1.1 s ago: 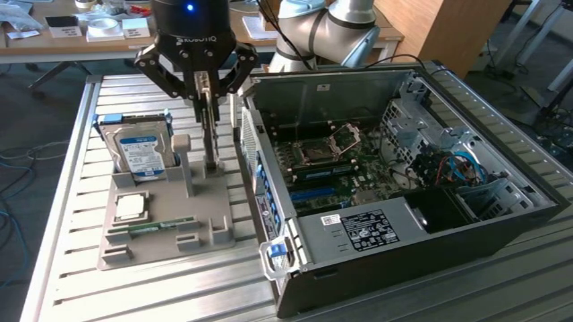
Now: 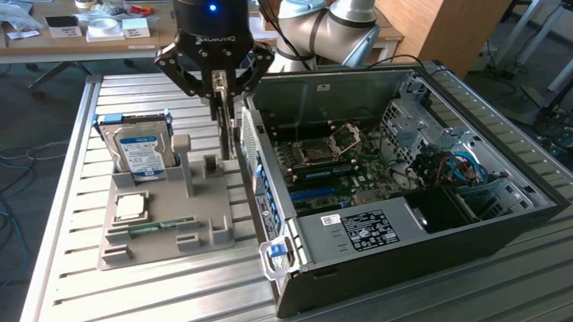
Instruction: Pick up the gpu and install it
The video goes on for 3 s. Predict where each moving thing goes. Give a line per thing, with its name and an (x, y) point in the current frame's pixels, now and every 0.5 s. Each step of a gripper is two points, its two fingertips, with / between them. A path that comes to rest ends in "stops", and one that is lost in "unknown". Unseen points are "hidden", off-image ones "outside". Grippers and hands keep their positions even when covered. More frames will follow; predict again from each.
graphics card: (224, 115) (234, 113) (246, 112) (257, 111) (267, 110) (274, 109) (281, 109)
gripper: (229, 117)/(216, 118) (239, 115)/(226, 116) (249, 114)/(237, 115) (259, 112)/(247, 113) (269, 111)/(257, 112) (276, 110)/(265, 111) (282, 110)/(270, 111)

